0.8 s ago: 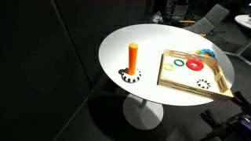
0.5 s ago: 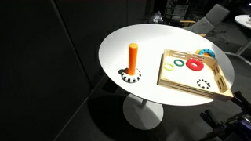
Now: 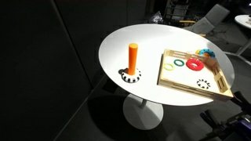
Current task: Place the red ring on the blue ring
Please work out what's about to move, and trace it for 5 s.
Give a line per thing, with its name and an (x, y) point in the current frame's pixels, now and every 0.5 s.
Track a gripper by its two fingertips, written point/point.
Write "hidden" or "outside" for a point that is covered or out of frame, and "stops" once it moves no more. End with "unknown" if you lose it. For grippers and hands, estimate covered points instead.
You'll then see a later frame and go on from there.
gripper: outside outside (244, 20)/(237, 23) (231, 32)/(222, 36) (229, 32)/(219, 37) (214, 42)/(203, 48) (204, 53)/(194, 60) (203, 60)/(192, 66) (200, 63)/(189, 69) (196, 66)/(189, 70) (193, 63)/(190, 65)

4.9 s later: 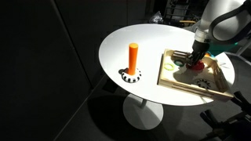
red ring: (195, 65) (198, 54) (202, 46) (206, 45) (207, 48) (206, 50) stops
gripper: (193, 66)/(190, 67) (194, 56)/(191, 57) (198, 45)/(194, 47) (203, 46)/(199, 47) (204, 50)/(200, 52) (204, 51)/(197, 54) (204, 51)/(193, 56) (208, 48)/(197, 53) (219, 41)/(207, 47) (227, 31)/(216, 37) (233, 16)/(222, 22)

